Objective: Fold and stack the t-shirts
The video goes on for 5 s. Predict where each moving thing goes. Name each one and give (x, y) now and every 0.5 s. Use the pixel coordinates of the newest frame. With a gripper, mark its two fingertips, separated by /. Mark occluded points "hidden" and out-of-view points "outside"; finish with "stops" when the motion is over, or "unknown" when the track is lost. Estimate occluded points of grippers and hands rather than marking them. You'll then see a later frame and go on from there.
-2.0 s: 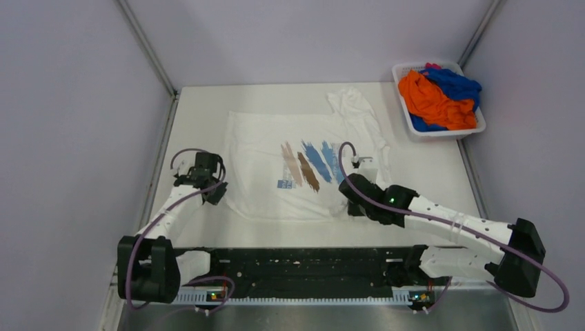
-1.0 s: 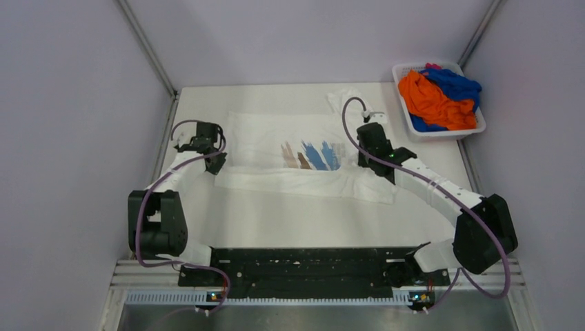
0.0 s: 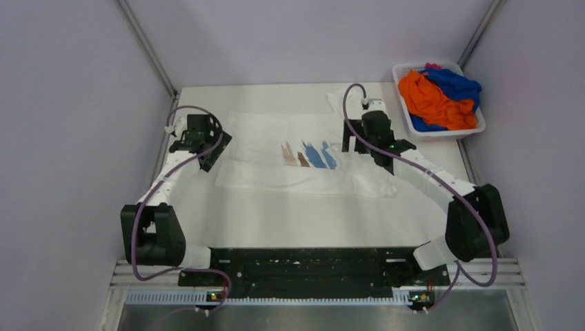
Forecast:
white printed t-shirt: (311, 151) (311, 151) (311, 151) (311, 151) (311, 154) (316, 175) (318, 188) stops
robot's left gripper: (214, 161)/(228, 141) (233, 177)/(248, 159) (229, 180)/(246, 162) (228, 177)/(245, 160) (235, 178)/(251, 161) (236, 206)/(250, 187) (241, 225)/(256, 205) (234, 205)/(251, 185) (215, 162)/(232, 144) (221, 158)/(233, 147) (229, 152)/(229, 152)
robot's right gripper: (345, 142)/(371, 141) (331, 167)/(354, 167) (344, 137)/(367, 141) (350, 129)/(373, 136) (338, 170)/(361, 176) (349, 195)/(373, 202) (361, 200)/(386, 208) (355, 168)/(380, 176) (356, 120)/(380, 126) (348, 111)/(372, 116) (347, 113)/(370, 116)

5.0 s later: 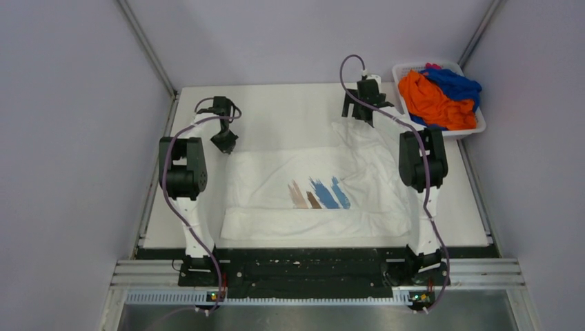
white printed t-shirt: (319, 191) (319, 191) (319, 191) (319, 192) (320, 194) (319, 203) (318, 206) (318, 206) (318, 206) (311, 192) (311, 166)
robot's left gripper: (229, 152)/(229, 152) (229, 152)/(229, 152) (229, 153)/(229, 153) (230, 153)/(230, 153) (229, 162)/(229, 162) (226, 175)/(226, 175) (223, 195)/(223, 195) (212, 213)/(229, 197) (237, 196)/(259, 182) (250, 207)/(271, 195) (283, 210)/(304, 200)
robot's right gripper: (347, 112)/(370, 115) (341, 112)/(360, 112) (349, 121)/(361, 121) (357, 124)/(358, 124) (366, 136)/(367, 136) (379, 155)/(380, 155) (388, 192)/(389, 192) (379, 205)/(407, 213) (352, 203)/(376, 212) (349, 176)/(369, 189) (328, 114)/(347, 121)

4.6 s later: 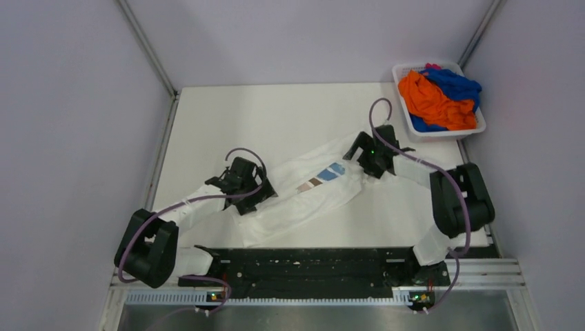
white printed t-shirt: (308, 187) (312, 158) (315, 157) (316, 156) (316, 156) (316, 157) (315, 165) (317, 167) (317, 149) (318, 141) (319, 140)
robot's left gripper: (257, 208)/(277, 195) (292, 208)/(314, 198) (304, 208)/(328, 203) (270, 211)/(296, 209) (267, 217)/(283, 216) (274, 219)/(274, 219) (274, 226)/(274, 226) (282, 217)/(282, 217) (290, 162)/(290, 162) (291, 137)/(291, 137) (292, 132)/(292, 132)
robot's right gripper: (345, 158)/(364, 171) (323, 108)/(342, 114) (323, 105)/(343, 107) (337, 141)/(360, 143) (323, 220)/(344, 218) (325, 230)/(338, 229) (337, 239)/(338, 239) (334, 232)/(335, 232) (340, 181)/(341, 181) (345, 150)/(345, 150) (345, 142)/(345, 142)

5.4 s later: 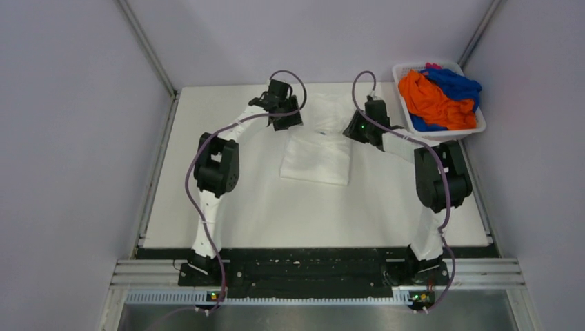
white printed t-shirt: (319, 139) (319, 139) (319, 139) (319, 139) (319, 143) (316, 163) (314, 171) (314, 168) (315, 161) stops
robot's left gripper: (287, 128)/(301, 123) (267, 135)/(288, 126) (274, 176)/(292, 169) (284, 176)/(289, 174) (287, 176)/(287, 176) (272, 190)/(272, 190) (268, 177)/(268, 177) (282, 144)/(282, 144) (291, 126)/(291, 126) (291, 131)/(297, 129) (287, 133)/(308, 127)
robot's right gripper: (344, 133)/(350, 135) (346, 139)/(365, 146) (339, 175)/(355, 181) (341, 180)/(347, 182) (340, 183)/(340, 183) (335, 203)/(335, 203) (337, 195)/(337, 195) (348, 169)/(348, 169) (354, 146)/(354, 146) (353, 141)/(356, 144) (346, 129)/(362, 137)

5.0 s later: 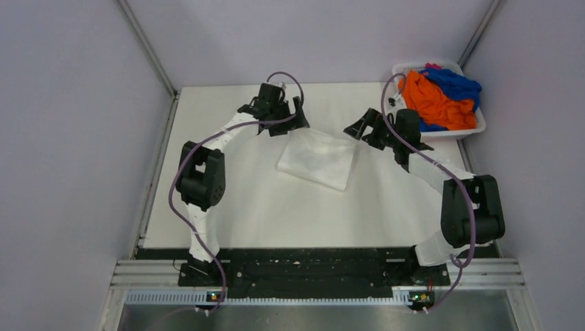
white printed t-shirt: (317, 159) (317, 159) (319, 155) (322, 159) (322, 159) (320, 160) (264, 135) (224, 112) (211, 109) stops
robot's left gripper: (288, 133)/(309, 126) (300, 128)/(319, 121) (295, 132)/(314, 125) (285, 136)/(306, 128) (286, 149)/(301, 144) (296, 154)/(296, 154) (241, 125)/(241, 125) (198, 109)/(198, 109) (174, 106)/(193, 101) (177, 105)/(200, 94) (226, 164)/(250, 155)
robot's right gripper: (344, 130)/(361, 137) (331, 133)/(345, 140) (331, 130)/(346, 138) (340, 117)/(359, 123) (352, 138)/(373, 144) (362, 141)/(384, 147) (369, 139)/(393, 144) (379, 137)/(405, 142) (382, 136)/(408, 143) (388, 148)/(412, 159) (387, 164)/(410, 175)

